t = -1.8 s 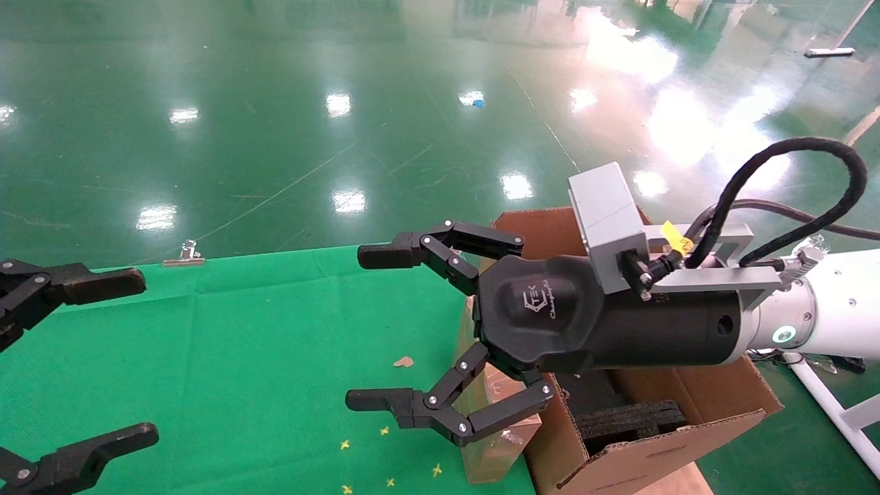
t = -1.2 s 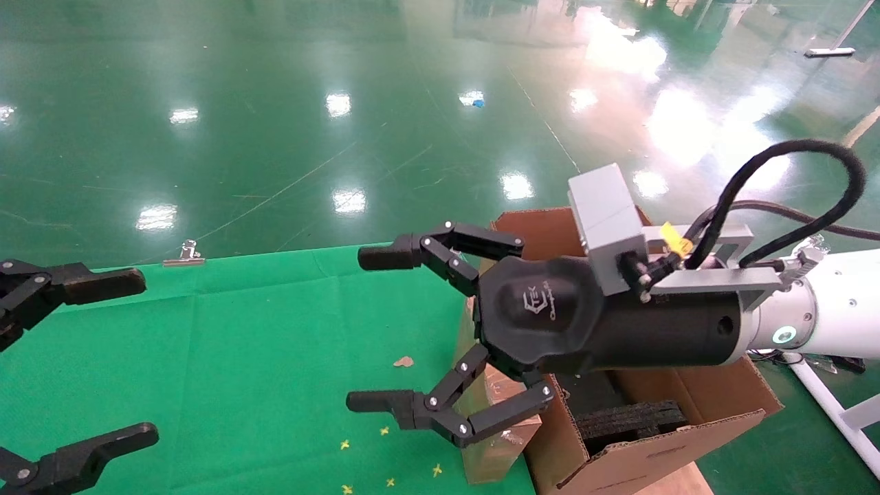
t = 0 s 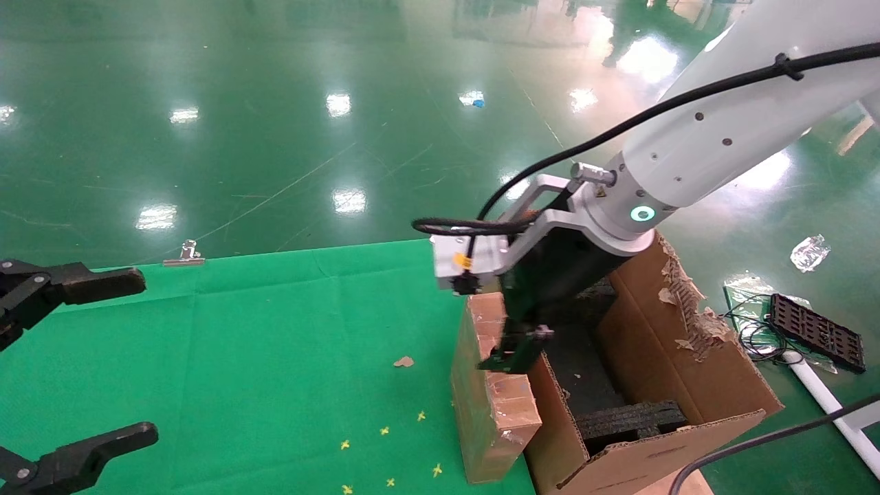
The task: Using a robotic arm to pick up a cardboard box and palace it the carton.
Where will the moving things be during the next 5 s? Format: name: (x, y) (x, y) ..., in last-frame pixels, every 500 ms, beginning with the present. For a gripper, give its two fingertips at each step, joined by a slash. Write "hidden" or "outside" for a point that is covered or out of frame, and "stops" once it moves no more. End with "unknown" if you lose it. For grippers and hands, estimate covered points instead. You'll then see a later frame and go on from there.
small taped cardboard box: (491, 388) (491, 388) (491, 388) (491, 388) (495, 389) (498, 390) (497, 388) (481, 232) (526, 180) (616, 265) (666, 322)
robot's left gripper: (77, 421)/(75, 285) (77, 421)/(75, 285) (77, 421)/(75, 285) (77, 421)/(75, 285) (77, 421)/(75, 285) (80, 418)/(77, 287) (95, 396)/(91, 298) (109, 364)/(107, 320) (112, 346)/(111, 336) (112, 346)/(111, 336) (109, 363)/(107, 321)
robot's right gripper: (481, 363)/(471, 298) (521, 374)/(509, 310) (511, 355)/(528, 302) (480, 367)/(518, 335) (482, 378)/(519, 346) (491, 381)/(522, 353) (501, 378)/(517, 361) (468, 249)/(476, 241) (596, 141)/(604, 136) (669, 253)/(677, 250) (678, 296)/(687, 294)

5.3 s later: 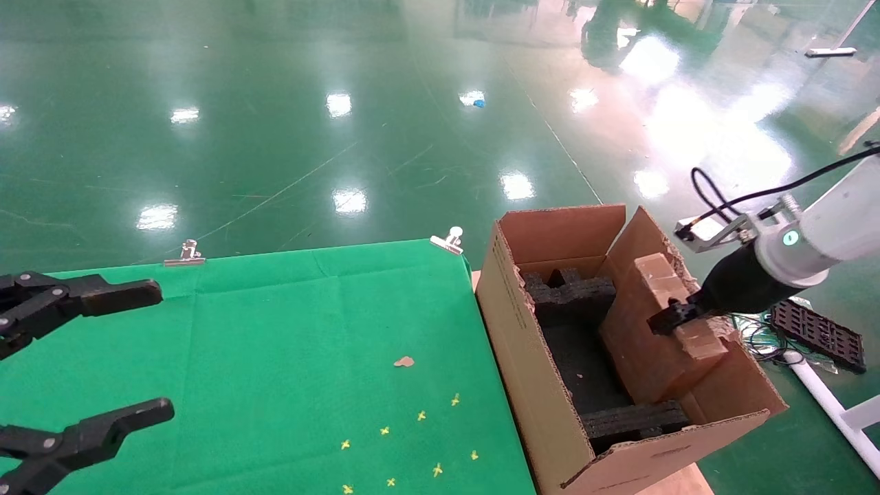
small taped cardboard box: (660, 330) (654, 333) (647, 335) (638, 347) (609, 371) stops
robot's left gripper: (103, 382)/(99, 307) (85, 412)/(81, 289) (78, 421)/(75, 285) stops
robot's right gripper: (665, 312)/(674, 310) (648, 328)/(656, 326) (645, 327)/(655, 324) (642, 324)/(661, 318) (629, 292)/(663, 281) (618, 186)/(658, 167) (574, 168)/(609, 143) (472, 214)/(499, 182) (402, 254)/(424, 207) (365, 306)/(379, 229) (359, 386)/(364, 265)

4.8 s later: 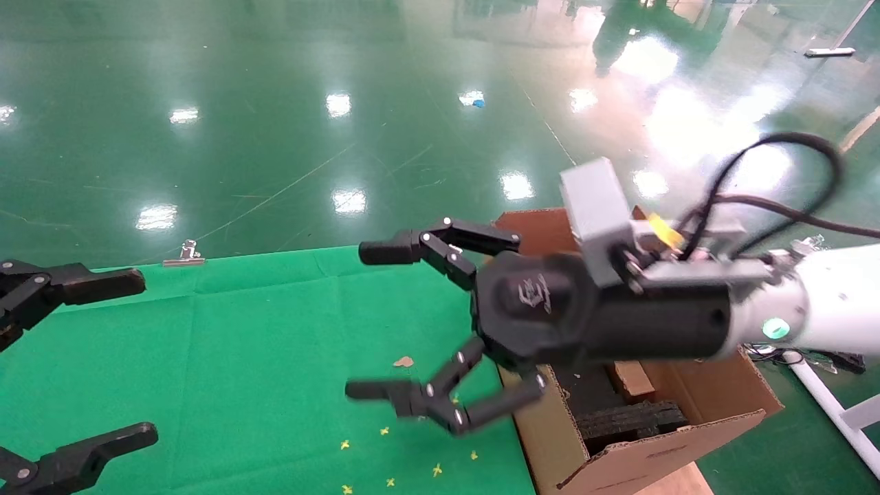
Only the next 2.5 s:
robot's right gripper: (359, 358)/(367, 252) (359, 393)/(364, 269) (359, 383)/(364, 264) stops

